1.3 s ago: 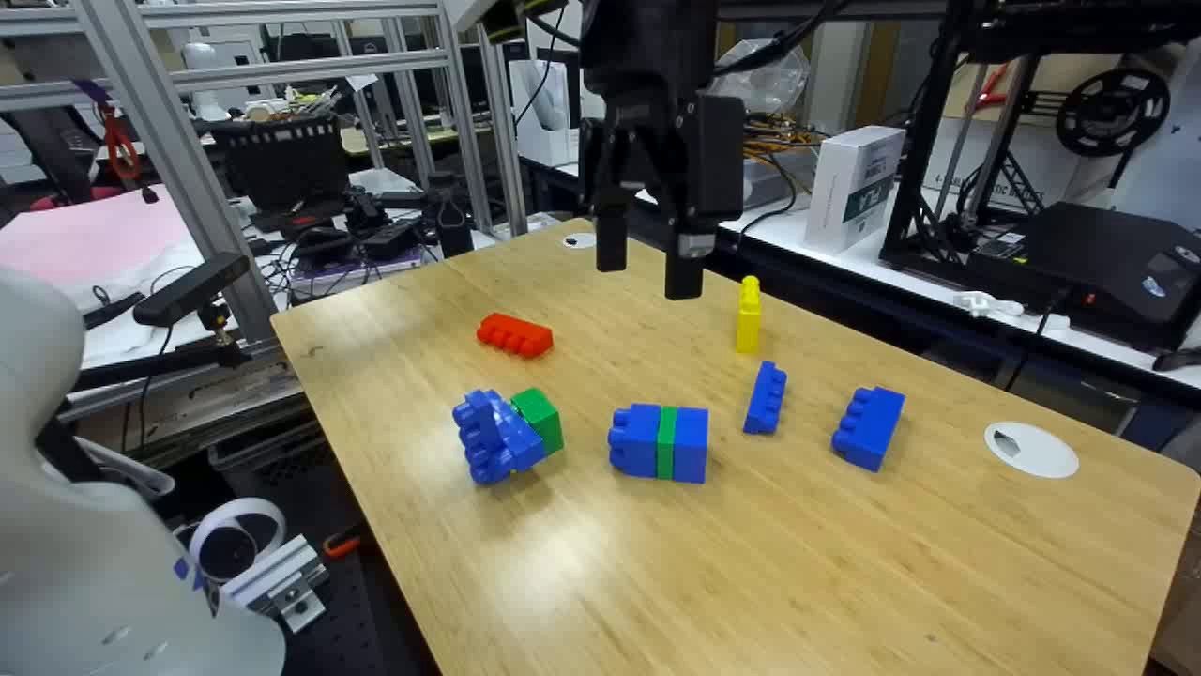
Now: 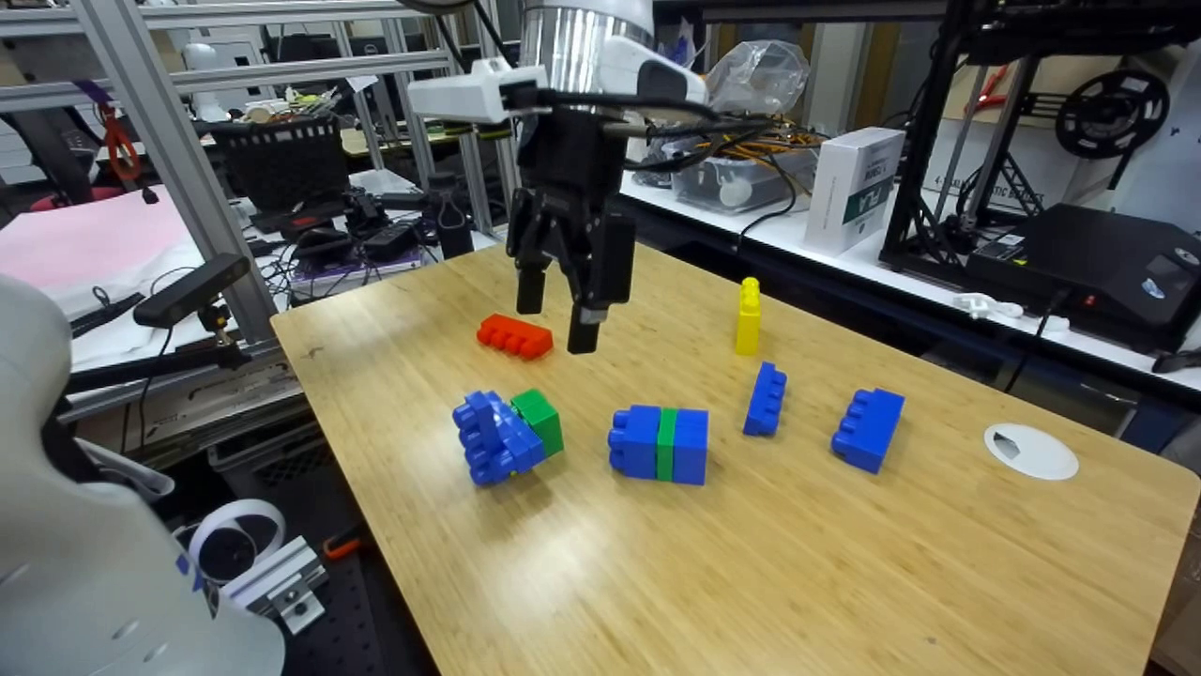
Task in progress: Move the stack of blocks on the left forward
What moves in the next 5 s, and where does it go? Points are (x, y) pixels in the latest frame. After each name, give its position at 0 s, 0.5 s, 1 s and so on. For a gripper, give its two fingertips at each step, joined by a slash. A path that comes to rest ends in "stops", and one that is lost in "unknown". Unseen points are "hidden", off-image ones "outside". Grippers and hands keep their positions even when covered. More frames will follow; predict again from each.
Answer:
blue, green and yellow block stack: (505, 434) (505, 434) (505, 434) (505, 434) (505, 434) (505, 434) (515, 430) (564, 402) (613, 374) (636, 361) (625, 370)
gripper: (584, 350)/(532, 315) (534, 366)/(494, 322) (526, 389)/(491, 343) (508, 425)/(476, 378) (494, 439)/(462, 392) (478, 440)/(456, 407) (476, 433)/(463, 415) (535, 393)/(520, 378) (610, 360)/(593, 349) (624, 354)/(607, 343) (615, 359)/(599, 348)

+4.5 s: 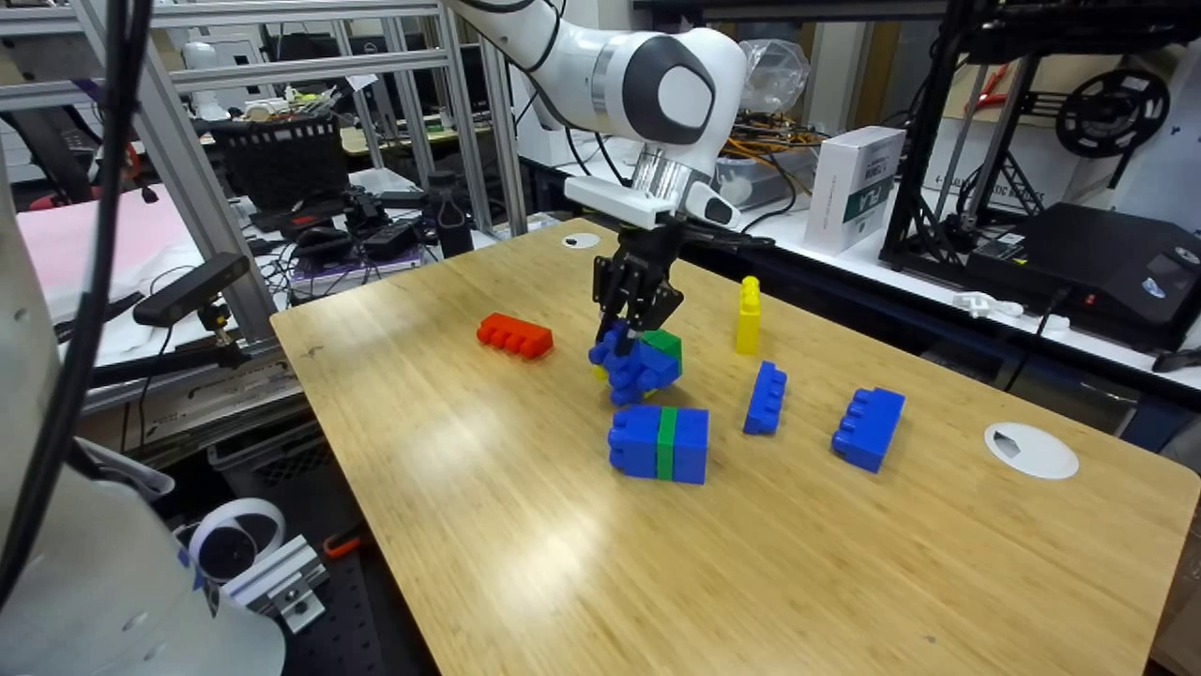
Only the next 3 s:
blue, green and yellow block stack: (634, 362) (625, 370) (619, 370) (615, 376) stops
gripper: (623, 355)/(606, 344) (615, 359)/(598, 348) (612, 357)/(595, 346) (609, 355)/(590, 343) (621, 357)/(579, 331) (637, 314)/(582, 286) (621, 270)/(563, 246)

